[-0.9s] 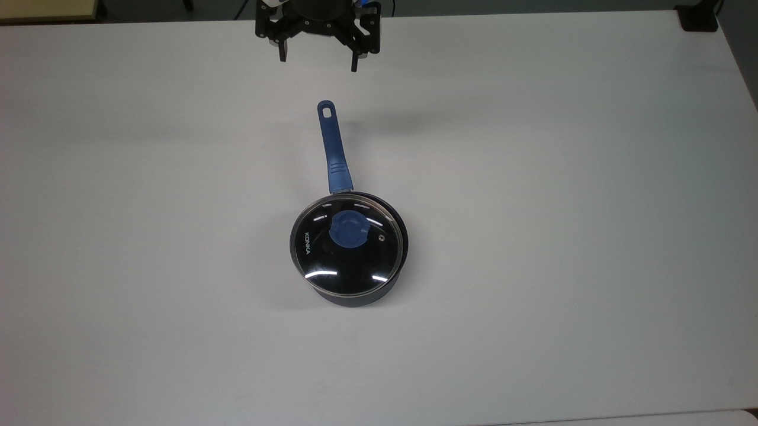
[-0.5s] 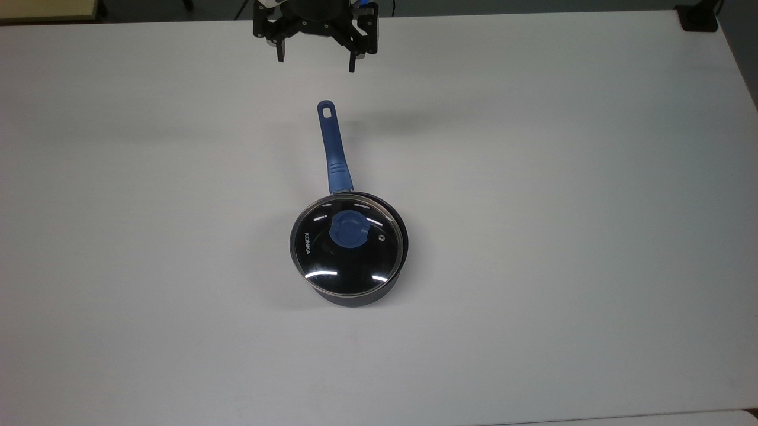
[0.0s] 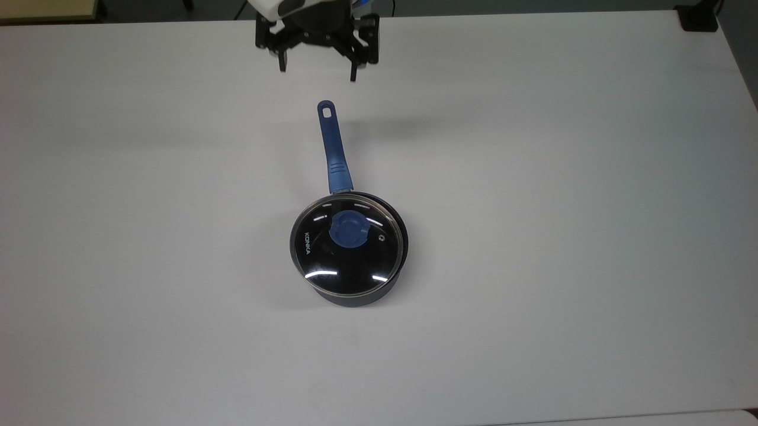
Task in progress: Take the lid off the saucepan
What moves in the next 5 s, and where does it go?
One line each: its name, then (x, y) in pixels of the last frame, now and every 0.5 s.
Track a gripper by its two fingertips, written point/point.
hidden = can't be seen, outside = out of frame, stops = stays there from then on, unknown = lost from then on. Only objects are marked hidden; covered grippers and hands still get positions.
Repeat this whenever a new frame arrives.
glass lid with blue knob: (347, 244) (347, 244) (347, 244) (347, 244) (347, 244) (347, 244) (347, 244) (341, 245) (294, 227) (201, 181) (233, 155)
black robot gripper: (283, 70)/(353, 80) (295, 143)/(364, 150) (309, 207)/(375, 212) (315, 232)/(377, 236) (319, 234)/(377, 241) (319, 236)/(375, 243) (324, 234)/(372, 241) (322, 233)/(367, 240) (276, 213)/(321, 222) (179, 170)/(223, 178) (215, 148)/(255, 148)

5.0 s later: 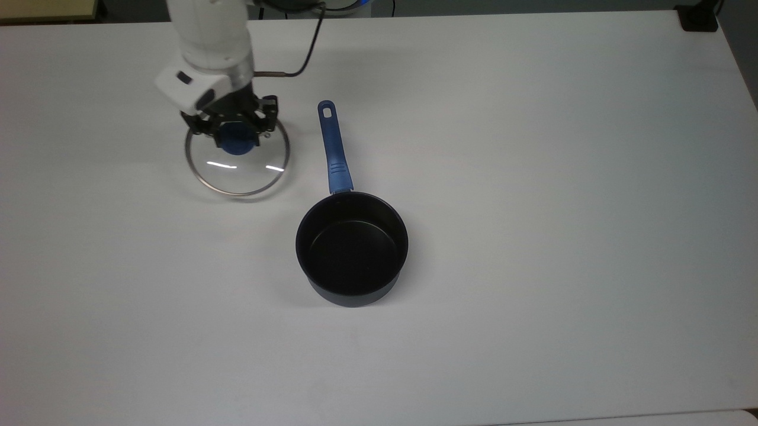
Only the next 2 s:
glass lid with blue knob: (237, 153) (262, 156) (276, 159) stops
black robot gripper: (219, 147)/(258, 146) (244, 152)/(282, 149) (242, 149)/(296, 144) (222, 113)/(289, 117) (274, 69)/(341, 80)

